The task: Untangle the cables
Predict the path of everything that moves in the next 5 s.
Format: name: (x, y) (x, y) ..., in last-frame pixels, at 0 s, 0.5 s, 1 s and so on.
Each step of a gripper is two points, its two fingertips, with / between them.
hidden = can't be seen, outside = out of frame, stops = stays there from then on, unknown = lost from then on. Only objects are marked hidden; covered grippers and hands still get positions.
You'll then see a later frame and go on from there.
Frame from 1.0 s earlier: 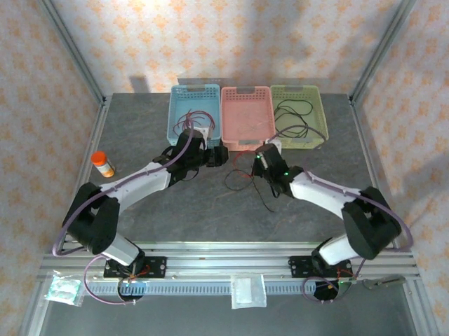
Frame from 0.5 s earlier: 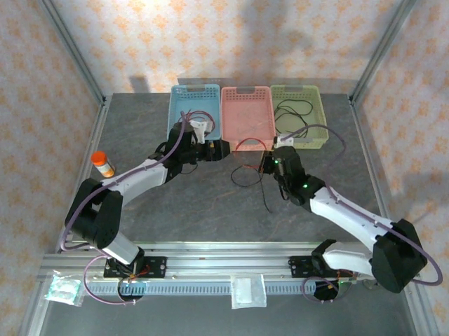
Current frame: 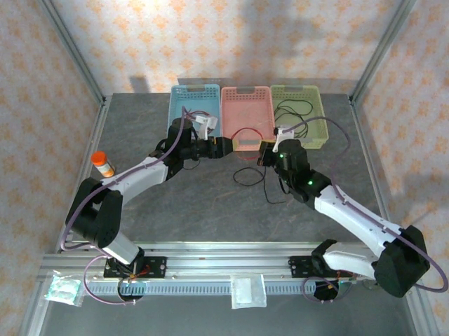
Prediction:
red cable: (248, 144) (249, 143) (252, 138) (254, 131) (254, 124) (227, 112) (205, 111) (199, 119) (198, 123) stops
robot's left gripper: (229, 144)/(236, 144) (239, 138)/(239, 138) (242, 135)/(242, 135) (243, 132)/(248, 132) (248, 131)/(249, 131) (219, 108)/(219, 108) (198, 89)/(198, 89) (198, 95)/(198, 95) (176, 115)/(191, 111) (171, 109)/(190, 106) (178, 117)/(198, 115)
robot's right gripper: (264, 142)/(264, 142) (252, 138)/(263, 137) (258, 132)/(260, 133) (256, 126)/(257, 127) (256, 124)/(269, 131) (280, 126)/(295, 133) (276, 127)/(294, 132) (259, 149)/(278, 151) (265, 165)/(279, 168) (261, 174)/(272, 177) (259, 174)/(267, 176)

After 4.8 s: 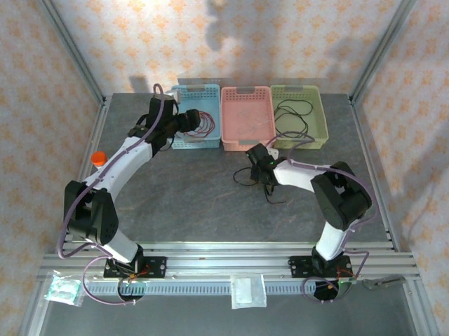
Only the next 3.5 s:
black cable: (257, 183) (257, 179) (258, 159) (280, 127) (293, 114) (290, 110) stops
robot's left gripper: (176, 118)/(195, 115) (180, 117)/(200, 115) (188, 115)/(208, 115) (213, 121)/(233, 124) (240, 117)/(262, 119) (235, 118)/(257, 119) (180, 131)/(206, 130) (131, 156)/(158, 150)
robot's right gripper: (258, 173)/(268, 176) (262, 175)/(264, 176) (268, 155)/(268, 155) (300, 119)/(300, 119) (311, 104)/(311, 104) (296, 92)/(310, 98) (308, 109)/(330, 121) (312, 146)/(334, 156)

